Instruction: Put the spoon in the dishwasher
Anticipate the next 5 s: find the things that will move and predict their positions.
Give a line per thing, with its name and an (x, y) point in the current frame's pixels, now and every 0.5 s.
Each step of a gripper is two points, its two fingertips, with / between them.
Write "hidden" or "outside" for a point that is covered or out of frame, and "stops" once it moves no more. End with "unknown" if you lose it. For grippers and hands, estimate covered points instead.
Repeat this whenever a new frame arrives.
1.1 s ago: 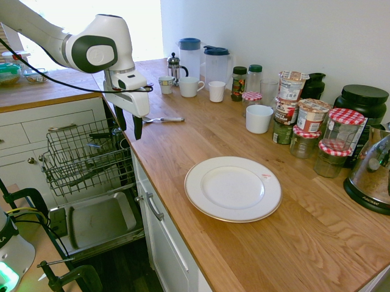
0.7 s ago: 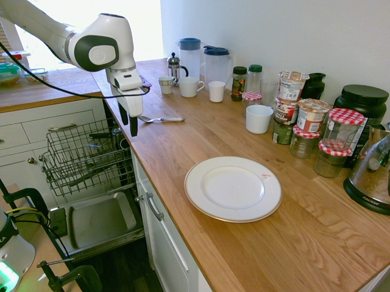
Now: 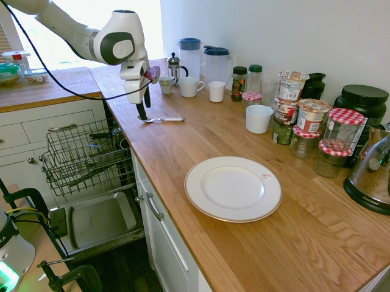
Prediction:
metal spoon with white handle: (161, 119) (161, 119) (161, 119) (161, 119) (161, 119) (161, 119) (154, 109) (141, 97) (86, 109) (78, 144) (82, 158)
gripper: (147, 118)/(151, 107) (153, 119)/(160, 110) (154, 121)/(161, 113) (156, 123)/(163, 115) (156, 122)/(162, 114) (158, 121)/(161, 117) (159, 119)/(159, 118) (133, 93)/(133, 93) (78, 110)/(78, 110) (77, 147)/(77, 147) (81, 160)/(81, 160)

